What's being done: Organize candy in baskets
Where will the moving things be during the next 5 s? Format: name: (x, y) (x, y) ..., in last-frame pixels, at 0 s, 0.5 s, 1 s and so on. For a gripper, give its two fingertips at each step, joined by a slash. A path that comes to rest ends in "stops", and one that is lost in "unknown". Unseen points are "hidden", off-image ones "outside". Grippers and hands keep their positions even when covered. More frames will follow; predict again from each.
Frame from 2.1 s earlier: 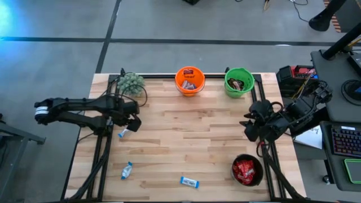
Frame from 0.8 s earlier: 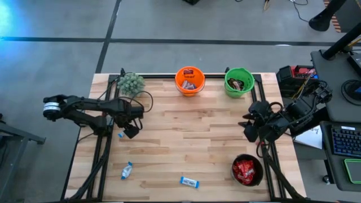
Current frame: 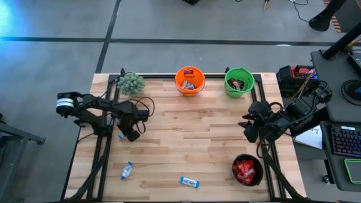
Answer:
blue and white candy bar: (124, 134) hidden hidden (168, 92) (177, 79) (181, 73) (184, 71) (187, 79) (189, 85) stops
robot's left gripper: (124, 133)/(125, 135) (133, 131)/(133, 131) (155, 112)/(155, 112) (164, 96)/(164, 96) (175, 81)/(175, 81) (179, 76)/(179, 76) (181, 74)/(181, 75) (183, 70)/(183, 75) (174, 77)/(174, 82) (168, 76)/(169, 80) (160, 69)/(162, 74)
robot's right gripper: (239, 123)/(242, 118) (239, 123)/(242, 117) (240, 115)/(243, 108) (243, 94)/(248, 88) (243, 86)/(249, 82) (241, 82)/(248, 79) (241, 79)/(248, 76) (241, 79)/(248, 76) (225, 93)/(230, 88) (215, 108)/(218, 102) (198, 124)/(200, 118)

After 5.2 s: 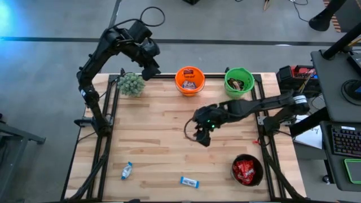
blue and white candy bar: (190, 182) (190, 182) (190, 182) (189, 182) (189, 182) (189, 182) (191, 182) (190, 168) (187, 141) (189, 105) (195, 79)
robot's left gripper: (159, 68)/(160, 73) (157, 66)/(158, 71) (156, 66)/(158, 71) (156, 66)/(158, 71) (156, 66)/(158, 71) (156, 66)/(158, 71) (156, 66)/(158, 71) (156, 66)/(158, 71) (156, 66)/(158, 71) (152, 61)/(154, 66) (152, 62)/(155, 67)
robot's right gripper: (194, 134)/(195, 128) (194, 157)/(196, 151) (194, 167)/(195, 161) (195, 184)/(195, 177) (195, 186)/(196, 179) (194, 185)/(195, 180) (194, 182)/(194, 182) (194, 171)/(194, 171) (188, 146)/(188, 146) (189, 110)/(189, 110) (198, 81)/(198, 81)

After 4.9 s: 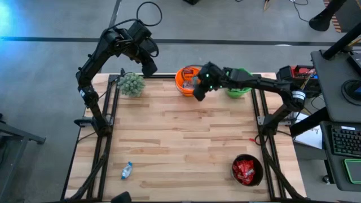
robot's left gripper: (152, 61)/(154, 66) (153, 62)/(155, 67) (152, 62)/(155, 67) (152, 63)/(157, 69) (144, 80)/(148, 85) (133, 109)/(138, 114) (128, 132)/(133, 137) (123, 149)/(129, 153) (120, 164)/(127, 168) (122, 170)/(128, 174) (123, 173)/(125, 175)
robot's right gripper: (197, 87)/(197, 87) (197, 80)/(197, 80) (195, 80)/(196, 78) (194, 80)/(196, 76) (197, 76)/(200, 72) (197, 76)/(200, 71) (201, 72)/(205, 68) (207, 73)/(211, 69) (203, 84)/(206, 80) (200, 91)/(203, 87) (199, 94)/(202, 90)

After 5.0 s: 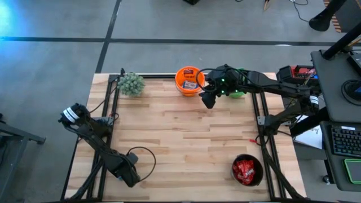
blue and white candy bar: hidden hidden (143, 155) (156, 127) (167, 103) (173, 95) (175, 95) (177, 92) (182, 84) (187, 74) (189, 74)
robot's left gripper: (123, 173)/(125, 175) (127, 177)/(127, 177) (141, 161)/(141, 161) (156, 130)/(156, 130) (170, 104)/(170, 104) (173, 95)/(173, 95) (178, 98)/(178, 98) (178, 94)/(178, 94) (175, 86)/(178, 91) (175, 81)/(178, 87) (169, 77)/(172, 83)
robot's right gripper: (199, 94)/(202, 90) (200, 94)/(203, 90) (202, 92)/(205, 88) (194, 100)/(195, 95) (185, 94)/(185, 89) (176, 96)/(176, 90) (173, 96)/(173, 91) (174, 93)/(174, 92) (180, 81)/(180, 81) (187, 68)/(187, 68) (187, 71)/(187, 71)

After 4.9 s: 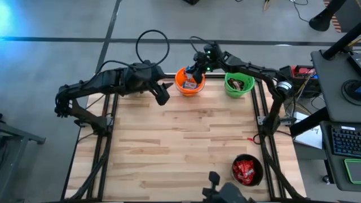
blue and white candy bar: (188, 74) (189, 76) (189, 76) (188, 80) (187, 84) stops
robot's left gripper: (169, 77)/(173, 83) (167, 78)/(170, 84) (166, 79)/(170, 85) (159, 79)/(163, 85) (144, 81)/(147, 87) (131, 89)/(134, 94) (135, 98)/(137, 103) (141, 110)/(141, 115) (142, 112)/(142, 118) (144, 116)/(144, 121) (145, 116)/(145, 121)
robot's right gripper: (187, 70)/(187, 70) (187, 72)/(187, 72) (187, 74)/(188, 71) (188, 76)/(189, 73) (190, 69)/(191, 67) (197, 66)/(197, 66) (198, 66)/(199, 66) (199, 69)/(199, 69) (205, 78)/(205, 78) (224, 86)/(224, 85) (259, 92)/(258, 91)

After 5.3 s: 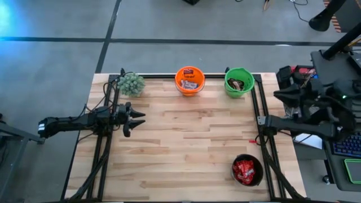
robot's right gripper: (263, 92)/(263, 91) (252, 99)/(252, 98) (239, 98)/(239, 97) (232, 103)/(232, 103) stops

